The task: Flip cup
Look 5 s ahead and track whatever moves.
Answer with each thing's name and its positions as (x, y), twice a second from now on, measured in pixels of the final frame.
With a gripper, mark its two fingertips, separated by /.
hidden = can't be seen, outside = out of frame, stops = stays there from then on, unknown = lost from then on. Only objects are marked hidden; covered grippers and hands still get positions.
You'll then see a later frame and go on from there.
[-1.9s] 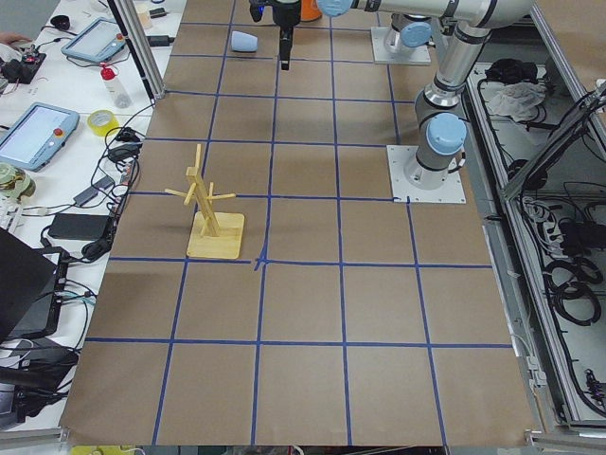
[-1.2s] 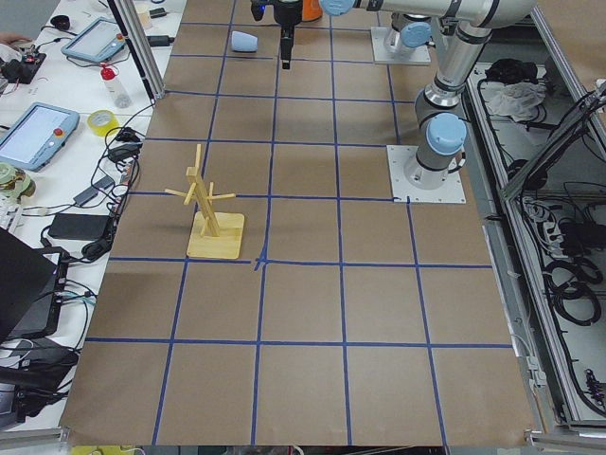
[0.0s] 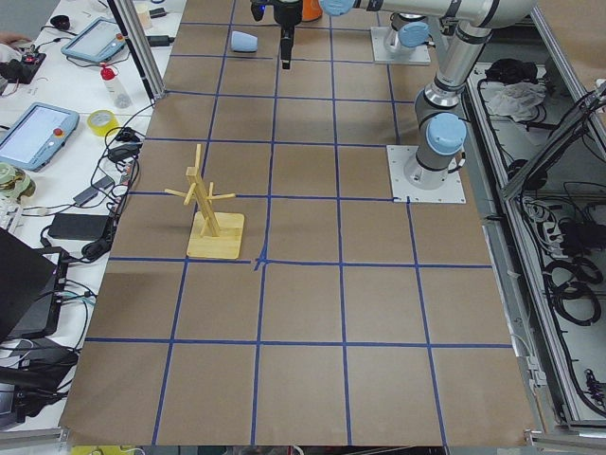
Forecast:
light blue cup: (244, 42) (244, 42) (244, 42) (244, 41) (243, 39) (242, 37) (244, 46) (248, 57) (254, 71) (260, 80) (263, 89)
left gripper: outside outside (246, 43)/(248, 34) (244, 47)/(246, 38) (241, 45)/(244, 36) (239, 44)/(241, 35) (245, 52)/(243, 44) (254, 62)/(244, 55) (265, 73)/(246, 69) (270, 80)/(249, 78) (273, 89)/(252, 87)

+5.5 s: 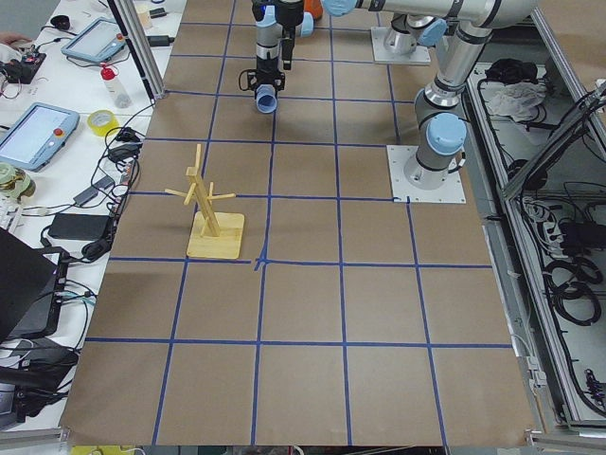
left gripper: (276, 99)/(256, 98) (278, 93)/(254, 92) (284, 67)/(260, 66) outside outside outside outside outside outside outside outside
right gripper: (287, 70)/(287, 64) (287, 70)/(287, 64) (290, 69)/(290, 63) (284, 78)/(284, 71) (277, 88)/(277, 81) (272, 93)/(272, 84) (268, 96)/(268, 86) (266, 99)/(266, 89) (266, 101)/(266, 93) (265, 102)/(265, 96) (263, 103)/(263, 97)

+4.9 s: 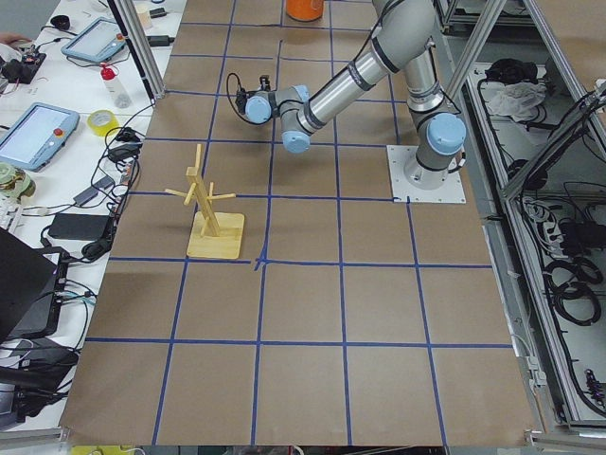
right gripper: (264, 103)/(264, 98) (262, 102)/(262, 97) (259, 101)/(259, 97) (254, 101)/(254, 97) (248, 111)/(248, 107) (241, 126)/(242, 122) (235, 141)/(235, 136) (232, 143)/(234, 138) (229, 145)/(232, 139) (236, 123)/(244, 114) (256, 96)/(266, 84)

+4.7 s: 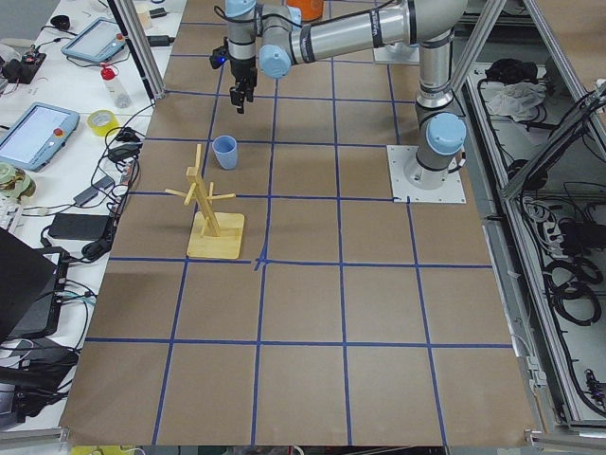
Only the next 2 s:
right gripper: (240, 114)/(250, 102) (268, 83)/(278, 71) (271, 76)/(280, 65) (270, 72)/(278, 62) (270, 68)/(276, 59)

